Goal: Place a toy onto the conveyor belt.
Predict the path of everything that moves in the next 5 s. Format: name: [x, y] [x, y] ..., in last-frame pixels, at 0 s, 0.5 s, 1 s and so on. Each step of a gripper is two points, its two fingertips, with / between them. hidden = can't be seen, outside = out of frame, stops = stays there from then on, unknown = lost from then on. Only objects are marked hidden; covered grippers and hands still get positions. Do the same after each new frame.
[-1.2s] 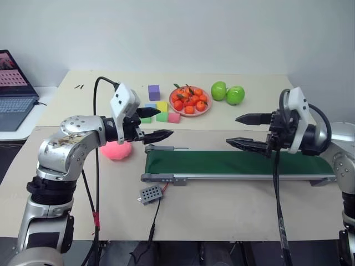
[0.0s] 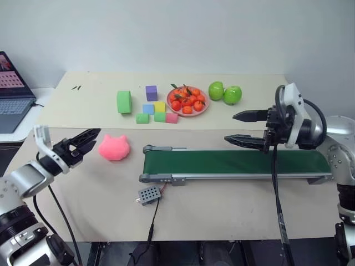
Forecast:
pink plush toy: [116, 147] [116, 147] [117, 147] [114, 120] [135, 82] [152, 124] [170, 159] [195, 162] [231, 162] [264, 162] [297, 163]
left gripper: [101, 129]/[97, 141] [100, 137]/[99, 150] [109, 142]/[108, 154] [112, 120]/[113, 134] [132, 86]/[133, 114] [149, 125]/[148, 145] [158, 154]/[159, 168] [143, 142]/[152, 164] [150, 119]/[162, 136] [161, 104]/[174, 121] [165, 99]/[179, 116]
right gripper: [232, 117]/[224, 138] [234, 118]/[225, 139] [236, 119]/[227, 140] [236, 119]/[228, 141] [235, 118]/[226, 140] [236, 120]/[227, 141] [237, 121]/[227, 142] [239, 120]/[229, 141] [238, 113]/[228, 135] [238, 109]/[228, 130] [238, 109]/[228, 130]

